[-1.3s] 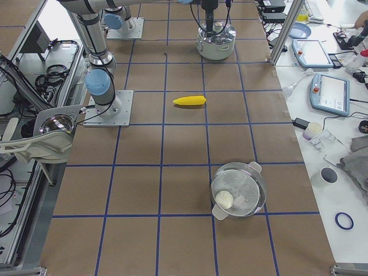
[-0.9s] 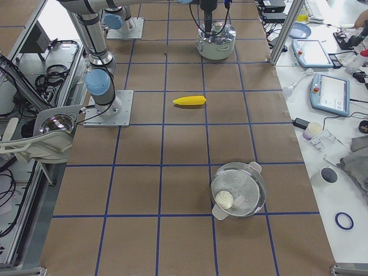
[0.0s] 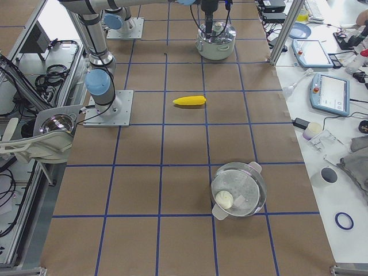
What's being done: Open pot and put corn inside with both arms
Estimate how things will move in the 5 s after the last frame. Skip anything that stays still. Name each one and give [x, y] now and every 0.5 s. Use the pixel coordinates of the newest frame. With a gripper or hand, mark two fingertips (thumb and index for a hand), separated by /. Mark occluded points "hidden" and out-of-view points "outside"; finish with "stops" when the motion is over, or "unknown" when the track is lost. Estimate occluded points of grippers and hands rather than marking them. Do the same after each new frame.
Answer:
yellow corn cob: [190, 101] [190, 101] [190, 101] [190, 101] [190, 101] [191, 100] [194, 97] [197, 95] [204, 75] [215, 36] [218, 23]
glass pot lid: [217, 30] [217, 30] [217, 30] [217, 30] [217, 30] [217, 28] [219, 22] [221, 16] [218, 12] [209, 10] [202, 16]
left gripper: [208, 39]/[208, 36] [209, 43]/[209, 40] [211, 48]/[211, 45] [208, 65]/[207, 62] [203, 88]/[202, 84] [200, 102]/[199, 97] [201, 100]/[201, 95] [202, 98]/[202, 93] [208, 79]/[208, 73] [218, 40]/[218, 35] [222, 27]/[222, 22]
right gripper: outside outside [218, 19]/[218, 16] [218, 21]/[218, 18] [219, 24]/[219, 22] [220, 24]/[220, 22] [222, 19]/[222, 16] [223, 13]/[223, 10] [220, 9]/[220, 6] [211, 7]/[211, 4] [203, 14]/[203, 11]
human hand: [359, 25]/[357, 22] [353, 25]/[349, 23] [346, 26]/[341, 23] stops

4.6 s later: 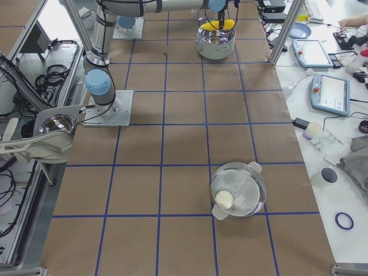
yellow corn cob: [218, 25] [218, 24] [217, 27] [217, 32] [217, 39] stops
glass pot lid: [207, 9] [202, 17] [201, 20] stops
left gripper: [221, 29]/[221, 24] [221, 27]/[221, 23] [220, 30]/[220, 26] [222, 32]/[222, 27] [224, 32]/[224, 28] [220, 40]/[220, 36] [213, 45]/[213, 41] [206, 43]/[206, 39] stops
right gripper: [208, 6]/[208, 3] [203, 14]/[203, 12] [202, 18]/[202, 15] [201, 19]/[201, 16] [201, 19]/[201, 16] [201, 18]/[201, 15] [201, 17]/[201, 14] outside outside outside outside

